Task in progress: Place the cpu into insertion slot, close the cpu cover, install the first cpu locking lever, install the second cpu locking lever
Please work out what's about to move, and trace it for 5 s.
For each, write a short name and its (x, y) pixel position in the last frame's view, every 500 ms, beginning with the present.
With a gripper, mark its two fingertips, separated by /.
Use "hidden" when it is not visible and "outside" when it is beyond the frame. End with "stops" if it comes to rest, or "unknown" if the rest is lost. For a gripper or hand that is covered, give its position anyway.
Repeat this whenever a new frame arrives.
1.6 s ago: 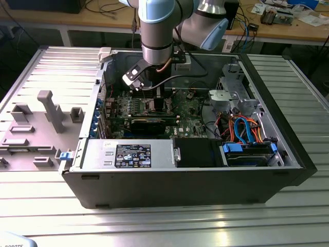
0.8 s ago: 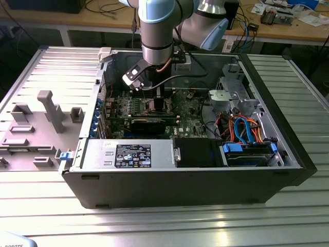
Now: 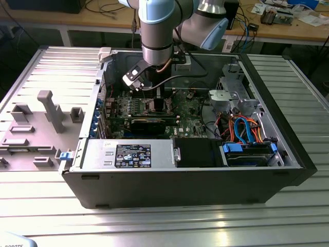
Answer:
gripper: (158, 119)/(157, 109) (158, 119)/(157, 109) (158, 119)/(158, 108) (158, 119)/(157, 108) (158, 117)/(158, 106) (158, 114)/(158, 102) (158, 112)/(158, 100) (158, 112)/(158, 100) (158, 112)/(158, 100) (159, 110)/(158, 98) (159, 108)/(158, 98)

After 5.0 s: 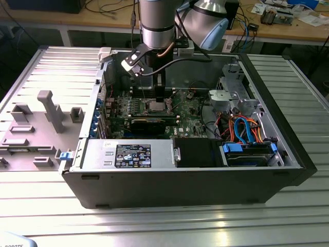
gripper: (159, 108)/(158, 98) (159, 105)/(159, 102) (159, 103)/(159, 103) (159, 103)/(159, 103) (159, 103)/(159, 103) (159, 103)/(159, 103) (158, 103)/(158, 103) (158, 101)/(158, 100) (161, 101)/(161, 101) (164, 101)/(164, 101) (164, 99)/(164, 99)

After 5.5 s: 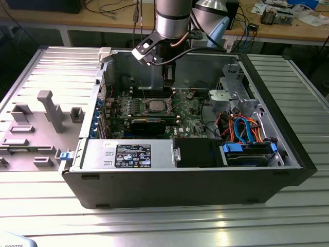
gripper: (166, 97)/(166, 97) (170, 97)/(170, 97) (174, 98)/(174, 97) (178, 98)/(178, 98) (183, 98)/(183, 98) (187, 99)/(187, 99) (188, 100)/(188, 100) (188, 102)/(188, 102) (187, 103)/(187, 103) (183, 103)/(183, 103) (182, 103)/(182, 103)

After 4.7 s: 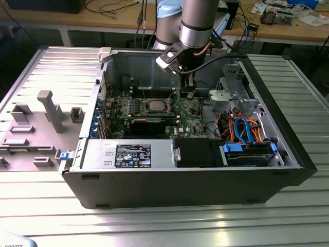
metal CPU socket cover: (173, 99) (173, 99) (173, 99) (172, 99) (172, 99) (171, 99) (170, 98) (170, 98) (169, 98) (167, 99) (160, 104)
gripper: (182, 103)/(182, 103) (182, 103)/(182, 103) (181, 103)/(181, 103) (180, 103)/(180, 103) (179, 103)/(179, 102) (178, 103)/(178, 102) (176, 103)/(176, 102) (175, 103)/(175, 102) (174, 103)/(174, 102) stops

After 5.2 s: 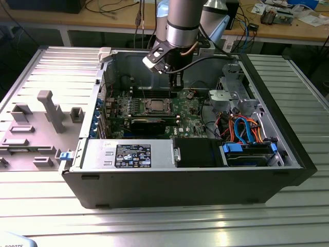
gripper: (172, 103)/(172, 102) (169, 103)/(169, 103) (165, 103)/(165, 103) (161, 103)/(161, 103) (158, 104)/(158, 103) (157, 103)/(157, 103) (157, 103)/(157, 103) (157, 103)/(157, 103) (156, 103)/(156, 103) (157, 101)/(157, 101) (157, 99)/(157, 99)

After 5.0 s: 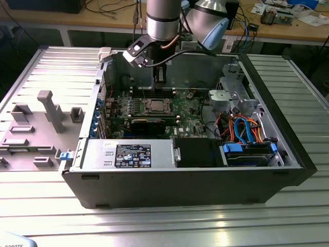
gripper: (157, 99)/(157, 99) (157, 97)/(157, 97) (157, 98)/(157, 98) (157, 98)/(157, 98) (158, 98)/(157, 98) (155, 98)/(155, 98) (152, 99)/(152, 99) (152, 102)/(152, 101) (150, 104)/(150, 104) (149, 107)/(149, 107) (149, 109)/(149, 109)

